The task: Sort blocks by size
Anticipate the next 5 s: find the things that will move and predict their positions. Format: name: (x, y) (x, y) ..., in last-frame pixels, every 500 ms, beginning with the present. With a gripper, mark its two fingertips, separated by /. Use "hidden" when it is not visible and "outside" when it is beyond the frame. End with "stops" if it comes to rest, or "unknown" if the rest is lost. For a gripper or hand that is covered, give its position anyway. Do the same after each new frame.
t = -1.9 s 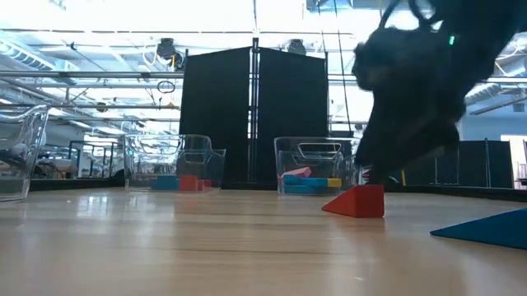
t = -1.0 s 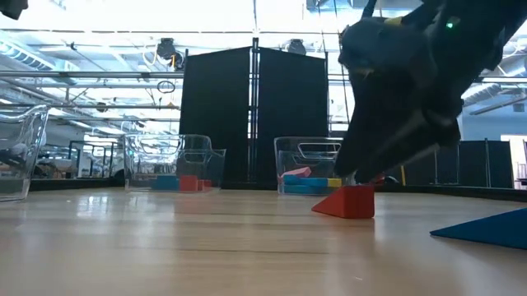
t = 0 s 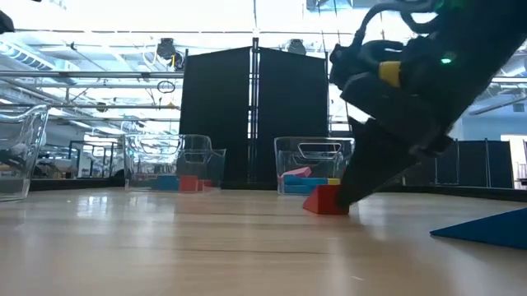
red wedge block: (327, 201) (326, 201) (325, 201) (324, 201) (319, 200) (313, 194) (298, 156) (266, 87) (235, 18) (228, 4) (224, 2)
robot's left gripper: outside outside (64, 39)/(48, 24) (115, 39)/(119, 30) (155, 22)/(163, 13) (172, 30)/(181, 35) (193, 62)/(193, 78) (226, 46)/(207, 56) (211, 17)/(175, 10) outside (247, 3)/outside
robot's right gripper: (341, 200)/(351, 196) (402, 199)/(409, 190) (370, 183)/(380, 180) (326, 192)/(347, 190) (320, 199)/(335, 197) (320, 198)/(329, 195) (309, 155)/(316, 160) (278, 83)/(276, 106) (273, 3)/(263, 42) outside/(247, 12) outside/(242, 11)

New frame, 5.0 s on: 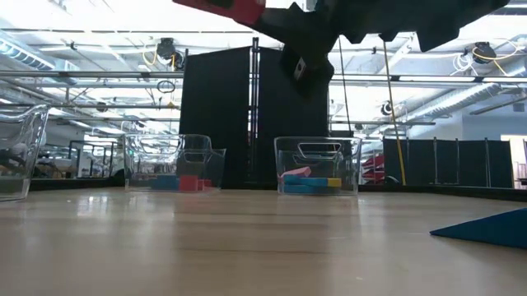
red wedge block: (224, 2) (224, 8) (122, 26) (20, 44) hidden hidden hidden hidden hidden hidden hidden
blue wedge block: (499, 229) (499, 229) (499, 229) (499, 229) (499, 229) (499, 229) (499, 229) (499, 229) (499, 229) (498, 227) (490, 222)
robot's left gripper: (247, 3)/outside (238, 8)/(233, 7) (196, 31)/(192, 29) (50, 64)/(38, 61) outside outside outside outside outside outside (81, 59)/(68, 36)
robot's right gripper: outside/(242, 11) (246, 1)/(241, 36) (257, 82)/(259, 115) (319, 137)/(312, 164) (384, 200)/(370, 209) (419, 151)/(398, 169) (448, 112)/(413, 132) outside/(468, 149) outside/(494, 204) outside/(517, 233) outside/(501, 232)

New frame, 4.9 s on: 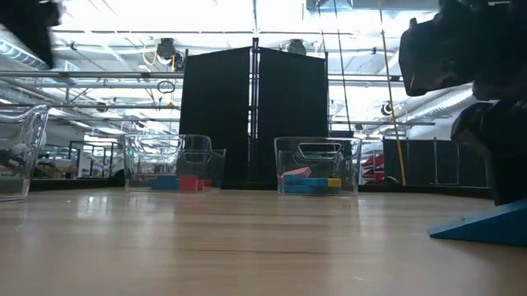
blue wedge block: (497, 224) (455, 209) (375, 151) (283, 71) (254, 45) (241, 29) (238, 20) (235, 12) hidden (58, 18) hidden
robot's left gripper: (48, 69)/(35, 48) (136, 30)/(123, 2) (187, 60)/(166, 59) (220, 48)/(186, 64) (242, 32)/(209, 52) (262, 15)/(228, 39) (257, 15)/(240, 29) (254, 3)/(241, 13) outside (81, 31)/(69, 24) outside
robot's right gripper: outside/(501, 232) (488, 228)/(473, 225) (394, 163)/(386, 170) (309, 73)/(302, 100) (284, 74)/(279, 98) (261, 49)/(256, 75) (250, 20)/(244, 51) (248, 8)/(241, 47) (250, 55)/(249, 87) (299, 128)/(300, 141) (436, 125)/(418, 129)

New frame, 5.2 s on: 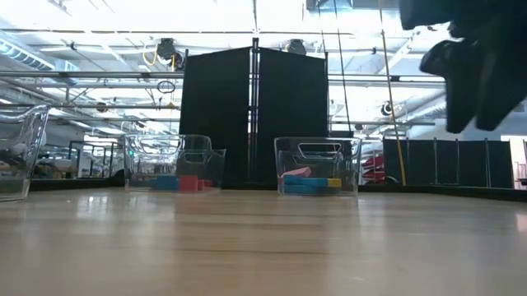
green half-round block: hidden hidden hidden hidden hidden hidden hidden hidden (509, 214) (339, 137) (243, 36)
robot's left gripper: outside outside outside outside outside (78, 30)/(62, 12) outside outside (183, 23)/(170, 23) (234, 20)/(216, 31) (234, 23)/(204, 41)
robot's right gripper: (476, 128)/(451, 132) (501, 126)/(470, 130) outside/(480, 132) outside outside outside outside outside outside/(502, 200) (365, 140)/(342, 143) (257, 30)/(246, 51)

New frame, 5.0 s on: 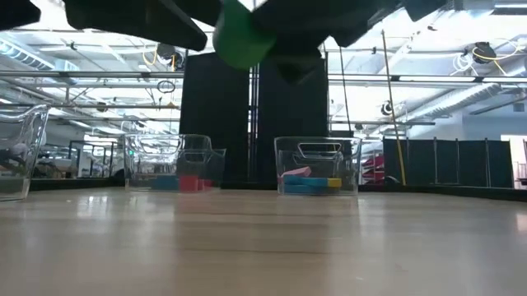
green half-round block: (243, 36) (230, 27) (226, 32) (212, 23) (197, 27) (193, 71) (187, 127) (183, 162) hidden hidden hidden
robot's left gripper: (234, 23)/(204, 41) (256, 23)/(227, 43) (247, 28)/(234, 38) (232, 27)/(228, 32) (203, 32)/(201, 34) (202, 80)/(204, 80) (186, 134)/(189, 134) (184, 166)/(187, 166) (186, 163)/(192, 163) (200, 117)/(204, 114) (199, 50)/(198, 37)
robot's right gripper: (257, 30)/(246, 51) (240, 13)/(231, 35) (233, 14)/(226, 37) (249, 40)/(249, 55) (331, 54)/(330, 65) (367, 69)/(363, 83) (370, 55)/(364, 71) (372, 57)/(365, 72) (373, 59)/(366, 73) (362, 61)/(359, 71) (364, 23)/(362, 29)

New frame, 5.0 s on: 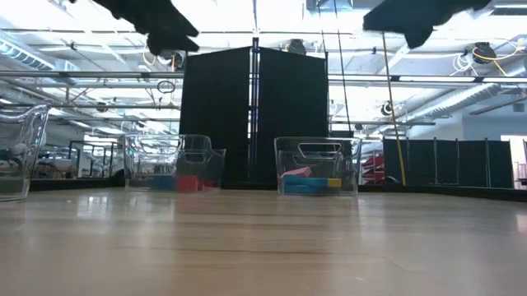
robot's left gripper: (199, 50)/(198, 37) (177, 22)/(170, 5) (163, 33)/(155, 19) (147, 43)/(141, 31) (132, 41)/(131, 40) (122, 64)/(121, 64) (126, 76)/(126, 76) (126, 73)/(125, 73) (127, 75)/(126, 75) (129, 72)/(129, 72) (127, 64)/(127, 64)
robot's right gripper: (364, 23)/(362, 29) outside outside (380, 28)/(380, 28) (385, 41)/(385, 41) (403, 56)/(403, 56) (406, 70)/(406, 70) (408, 88)/(408, 88) (407, 83)/(407, 83) (408, 82)/(408, 82) (413, 76)/(413, 76)

